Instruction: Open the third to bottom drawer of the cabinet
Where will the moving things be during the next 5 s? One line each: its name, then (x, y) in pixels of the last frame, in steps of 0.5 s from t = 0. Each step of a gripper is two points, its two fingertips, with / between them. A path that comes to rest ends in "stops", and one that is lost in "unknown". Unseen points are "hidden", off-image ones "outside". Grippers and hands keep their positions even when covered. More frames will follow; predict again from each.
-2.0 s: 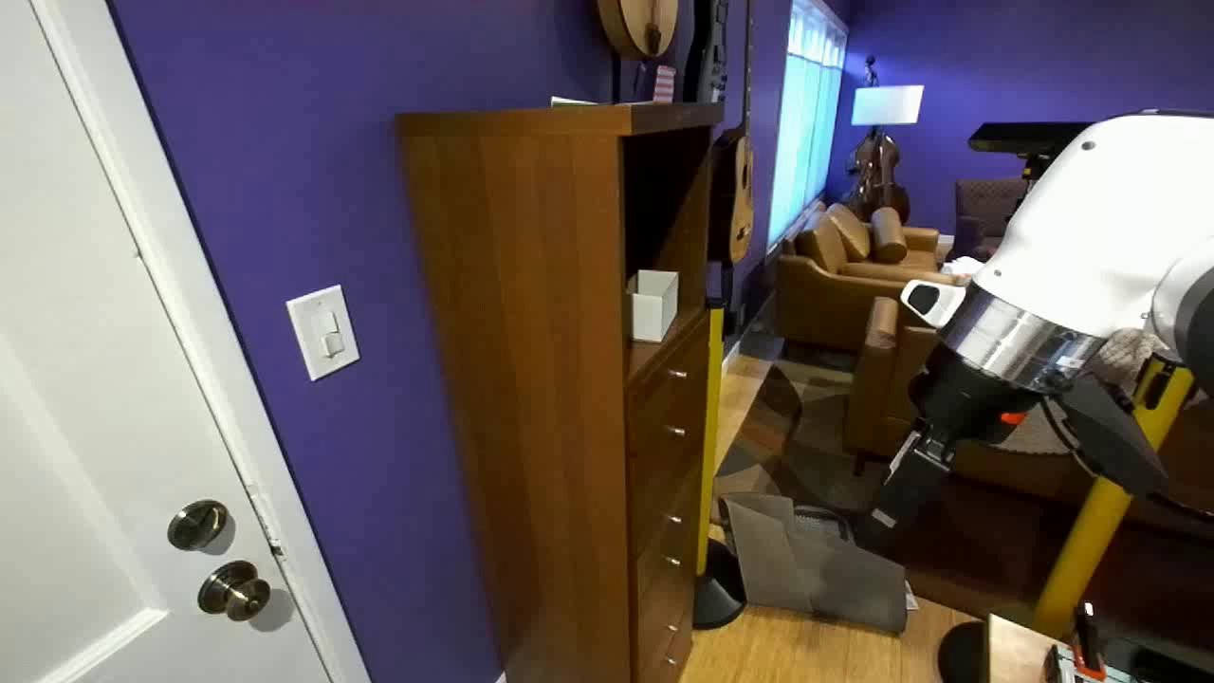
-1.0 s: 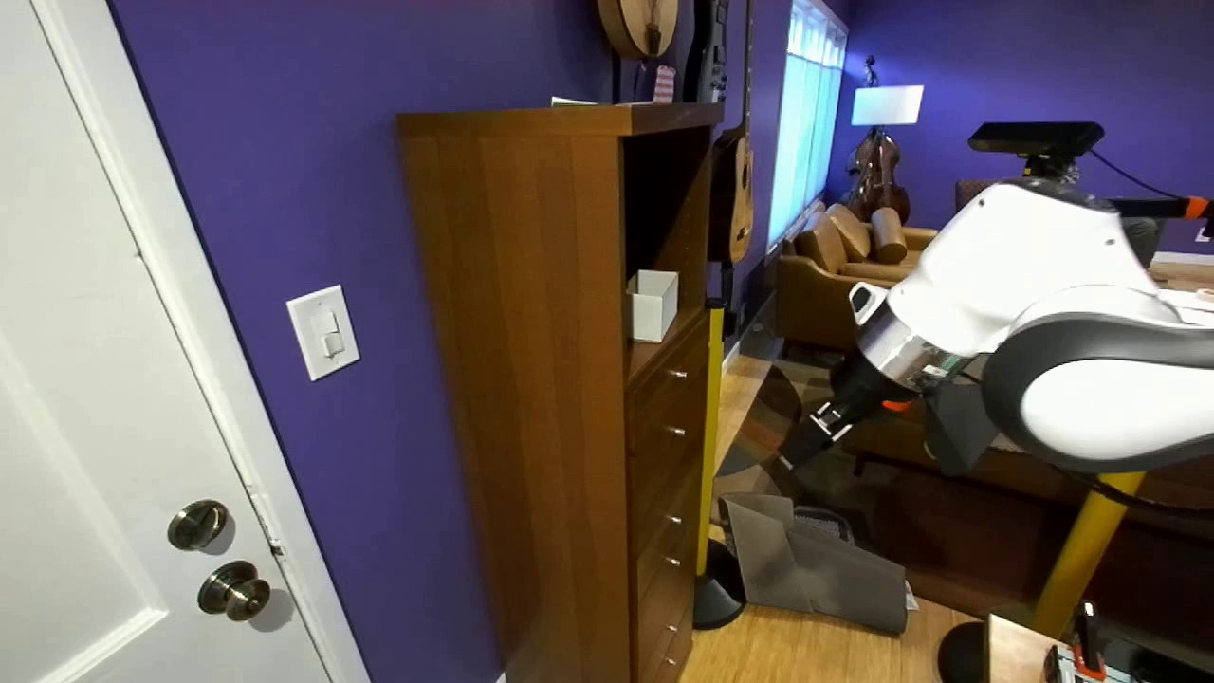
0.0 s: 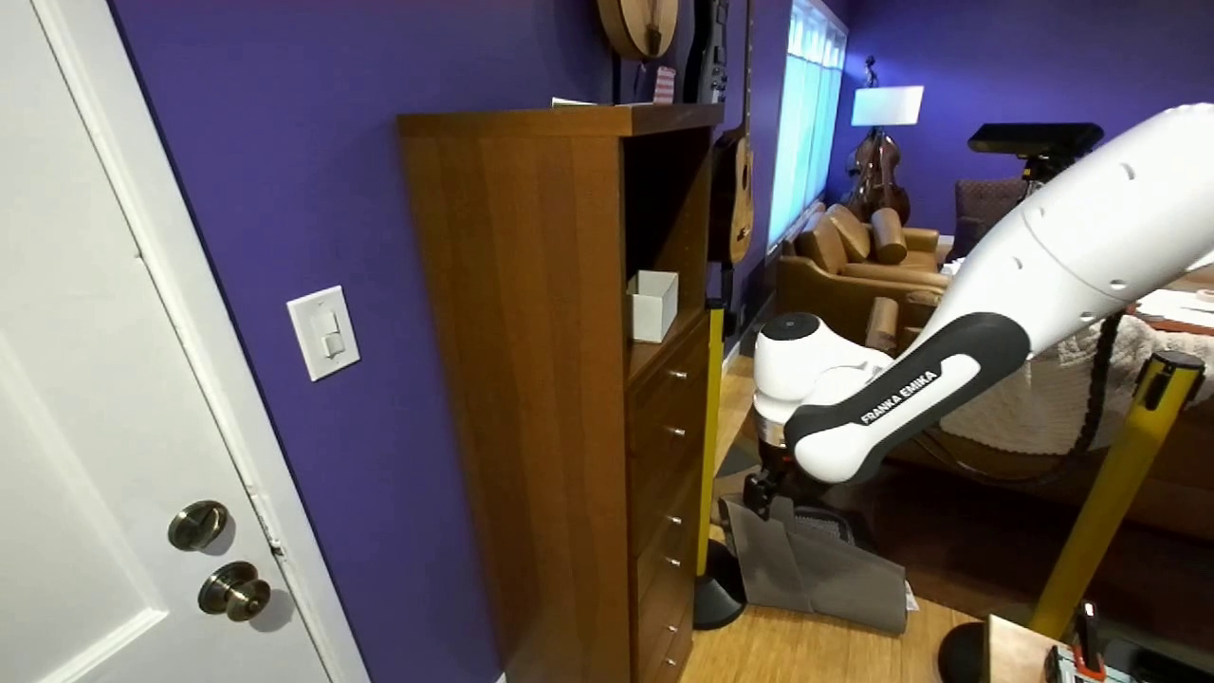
gripper: (798, 485)/(765, 515) (773, 492)/(743, 522) (770, 486)/(740, 516) (767, 500)/(743, 533) (768, 529)/(755, 566) (739, 541)/(732, 578) (722, 544)/(718, 579) (714, 546)/(706, 579) (700, 549)/(689, 580) (693, 544)/(681, 573) (690, 553)/(682, 571)

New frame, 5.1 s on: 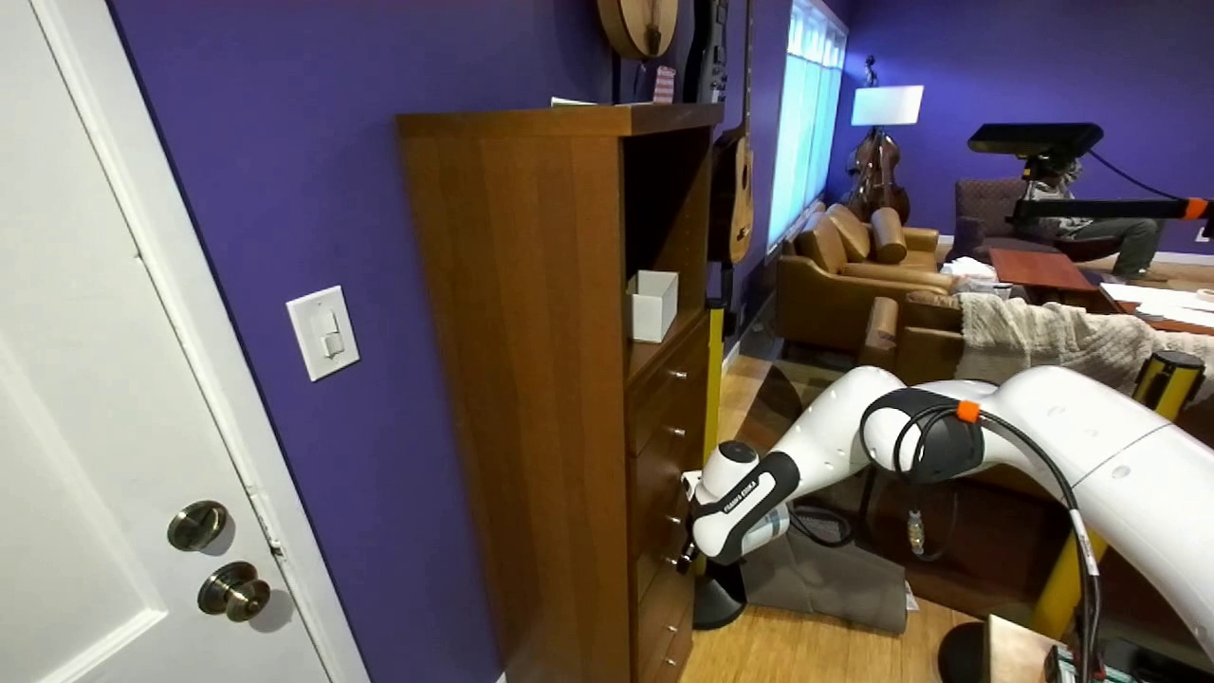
wooden drawer with metal knob: (658, 577) (658, 577) (658, 577) (658, 577) (658, 577) (658, 577) (659, 577) (663, 578) (671, 582) (682, 587) (693, 591)
gripper: (690, 554)/(682, 571) (686, 563)/(683, 569) (684, 567)/(684, 567) (686, 561)/(681, 572) (687, 552)/(675, 578) (679, 560)/(674, 573) (679, 563)/(676, 568) (689, 566)/(687, 570) (708, 571)/(706, 576) (728, 580)/(726, 584) (749, 589)/(747, 593)

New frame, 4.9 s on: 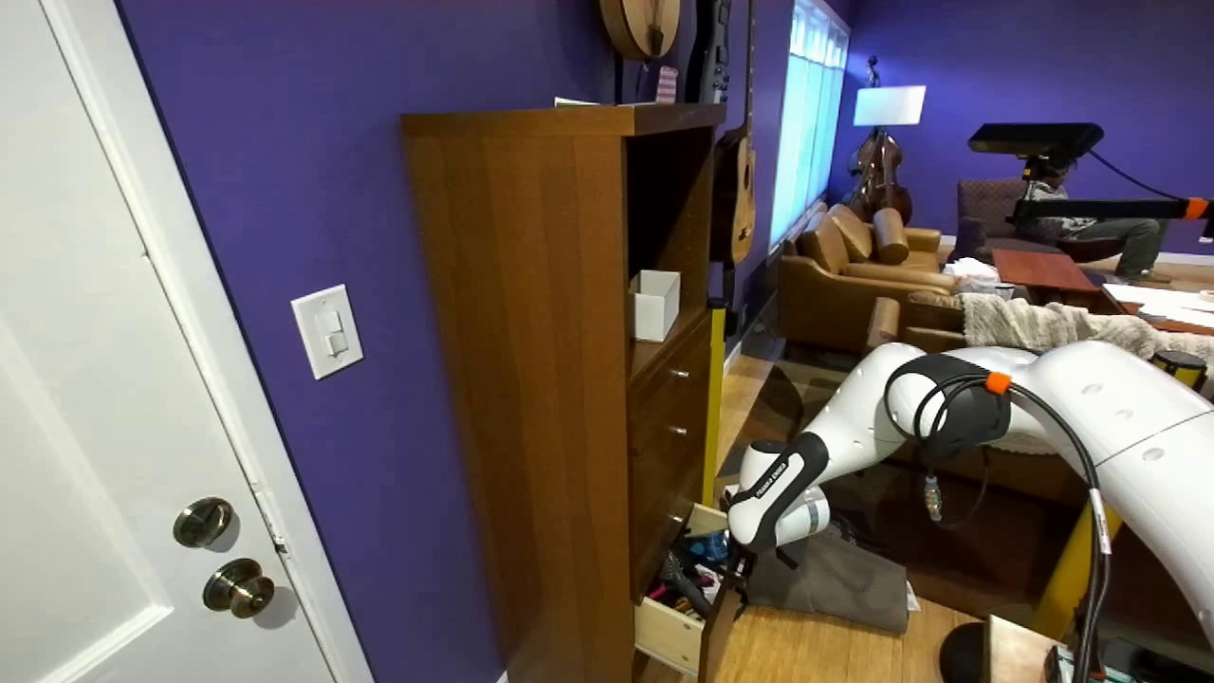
gripper: (743, 587)/(741, 591) (762, 595)/(760, 599) (835, 636)/(828, 653) (869, 644)/(857, 673) (835, 615)/(822, 644) (823, 576)/(804, 603) (792, 545)/(776, 575) (755, 540)/(748, 558) (745, 554)/(745, 554) (746, 567)/(746, 567) (753, 574)/(753, 575)

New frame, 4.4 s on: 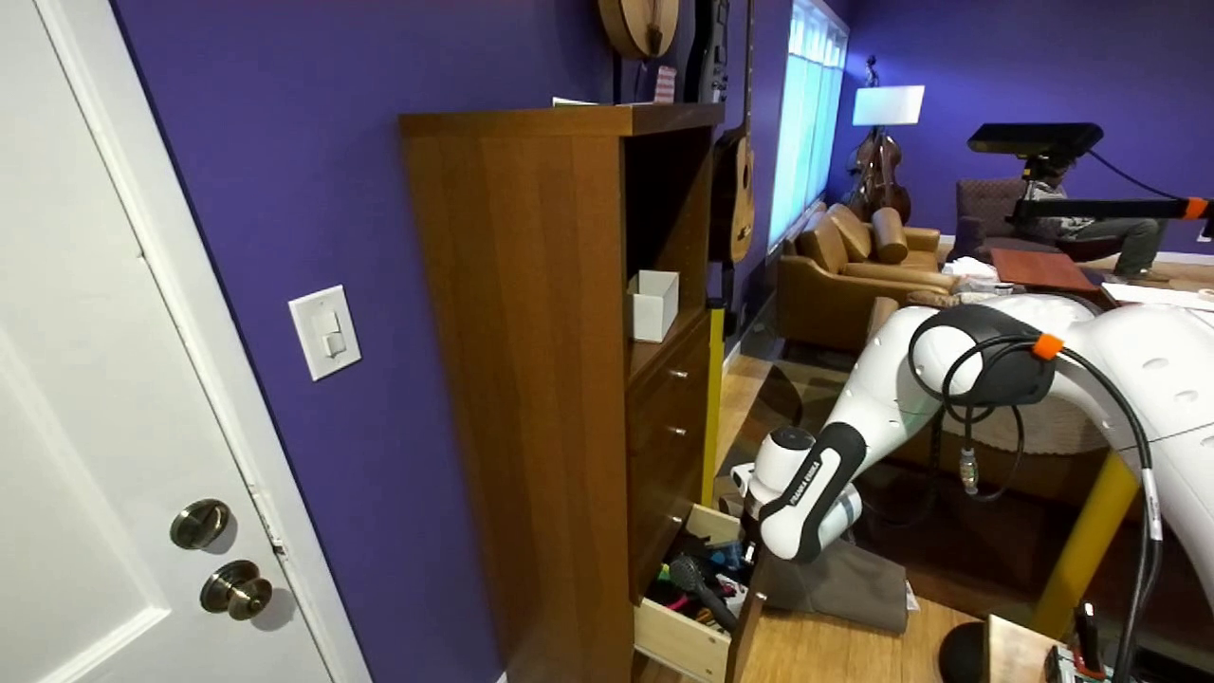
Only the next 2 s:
gripper: (744, 563)/(744, 564) (750, 573)/(750, 573) (768, 580)/(768, 580) (761, 582)/(761, 583) (750, 566)/(748, 574)

